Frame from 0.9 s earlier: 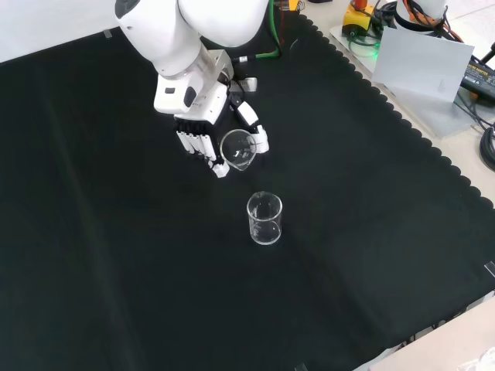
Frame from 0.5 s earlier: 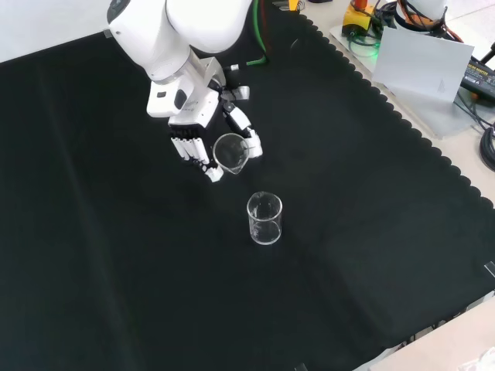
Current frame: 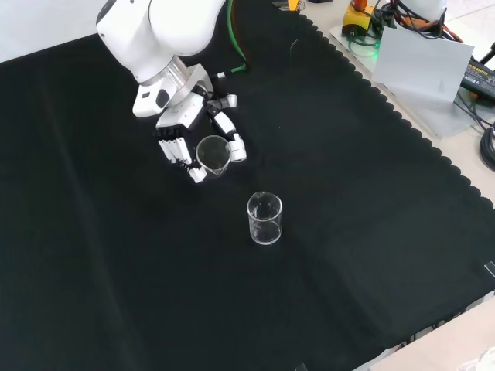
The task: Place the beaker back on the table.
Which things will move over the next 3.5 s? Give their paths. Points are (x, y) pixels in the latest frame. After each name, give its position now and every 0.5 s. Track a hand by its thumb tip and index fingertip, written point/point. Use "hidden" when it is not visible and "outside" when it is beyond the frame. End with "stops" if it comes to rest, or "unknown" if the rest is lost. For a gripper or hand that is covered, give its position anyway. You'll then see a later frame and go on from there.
clear glass beaker: (213, 157) (202, 164) (198, 173) (195, 182) (198, 186) (201, 188) stops
white five-fingered robot hand: (237, 158)/(201, 178) (224, 166)/(189, 182) (220, 174)/(186, 191) (217, 182)/(183, 200) (219, 186)/(187, 204) (223, 188)/(193, 206) (228, 186)/(192, 205) (230, 180)/(182, 205)

